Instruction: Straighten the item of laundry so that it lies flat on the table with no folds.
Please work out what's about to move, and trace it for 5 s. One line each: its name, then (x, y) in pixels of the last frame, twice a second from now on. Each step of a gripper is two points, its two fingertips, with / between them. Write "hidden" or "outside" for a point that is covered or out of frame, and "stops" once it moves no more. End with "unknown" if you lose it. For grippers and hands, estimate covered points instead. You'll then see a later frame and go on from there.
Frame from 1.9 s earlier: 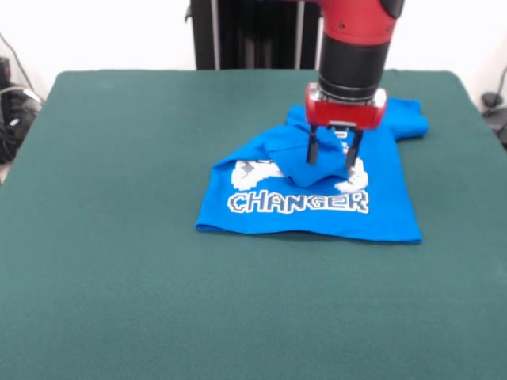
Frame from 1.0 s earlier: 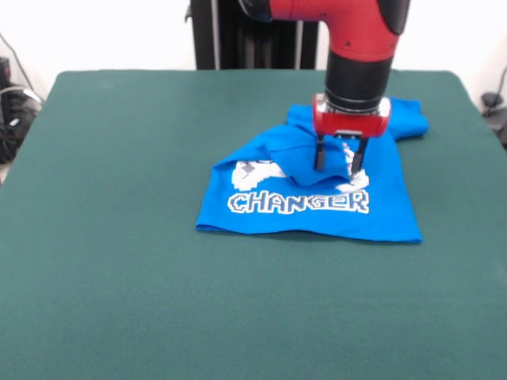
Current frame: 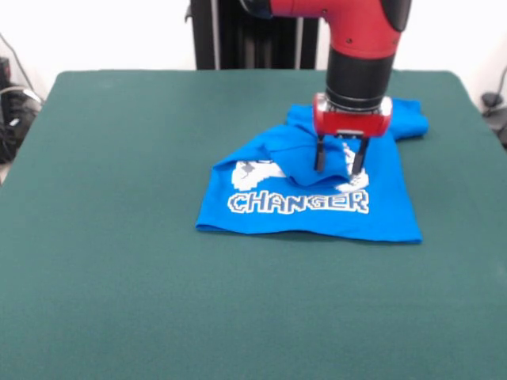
gripper: (352, 172)/(324, 170) (347, 176)/(319, 174) (338, 180)/(310, 178) (335, 181)/(318, 180) (327, 181)/(327, 181) (325, 179)/(325, 179) (324, 172)/(324, 172) (323, 169)/(320, 169) (336, 170)/(307, 168) (336, 170)/(307, 168) (343, 170)/(314, 169)

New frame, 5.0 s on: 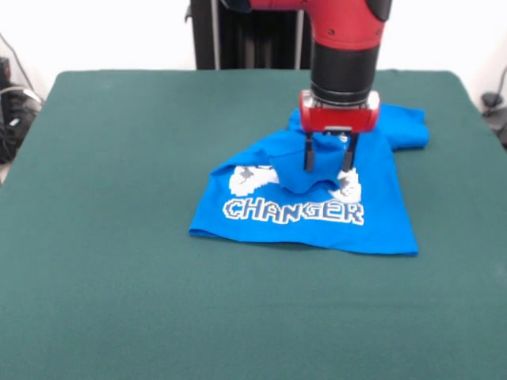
gripper: (344, 171)/(316, 170) (341, 173)/(320, 172) (330, 173)/(330, 173) (344, 174)/(320, 173) stops

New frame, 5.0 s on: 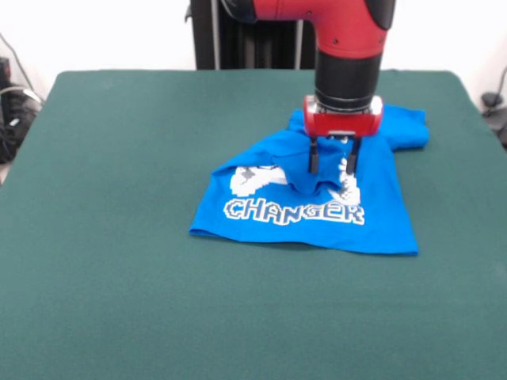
gripper: (346, 173)/(318, 172) (346, 173)/(318, 172) (335, 173)/(329, 172) (332, 173)/(332, 173) (332, 172)/(332, 172) (328, 166)/(328, 166) (326, 164)/(326, 164) (341, 165)/(311, 163) (341, 165)/(311, 163) (341, 166)/(311, 164) (341, 185)/(310, 184)

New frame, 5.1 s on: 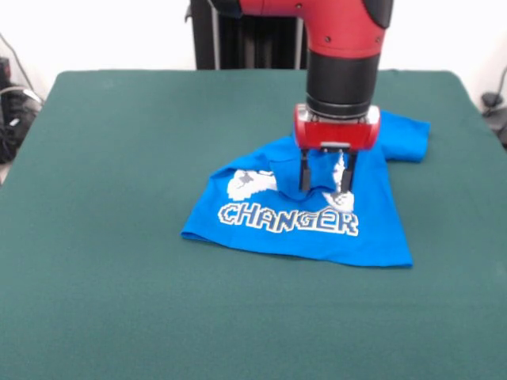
gripper: (341, 192)/(310, 190) (340, 201)/(310, 200) (338, 202)/(308, 200) (332, 201)/(302, 199) (319, 200)/(289, 198) (318, 197)/(287, 195) (318, 194)/(287, 192) (320, 194)/(289, 192) (327, 194)/(297, 192) stops

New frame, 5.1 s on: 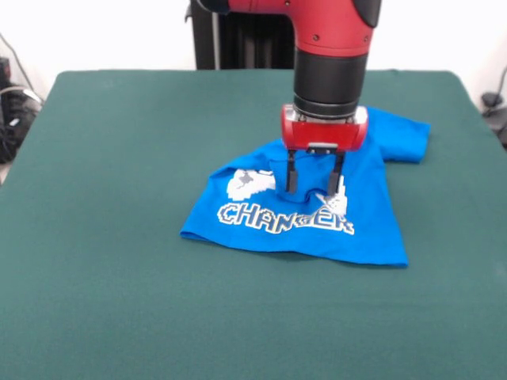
gripper: (328, 194)/(297, 192) (327, 194)/(296, 192) (325, 194)/(295, 192) (325, 194)/(294, 192) (321, 194)/(290, 192) (315, 193)/(285, 191) (313, 193)/(283, 191) (304, 191)/(274, 189) (300, 182)/(271, 180) (304, 174)/(276, 172) (301, 163)/(274, 163)

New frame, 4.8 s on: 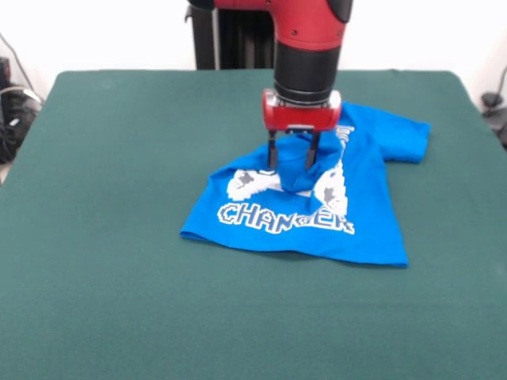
gripper: (305, 168)/(277, 167) (286, 161)/(259, 160) (253, 158)/(226, 156) (262, 155)/(235, 153) (283, 157)/(256, 156) (302, 163)/(274, 162) (312, 173)/(283, 172) (317, 187)/(288, 187) (348, 192)/(320, 192) stops

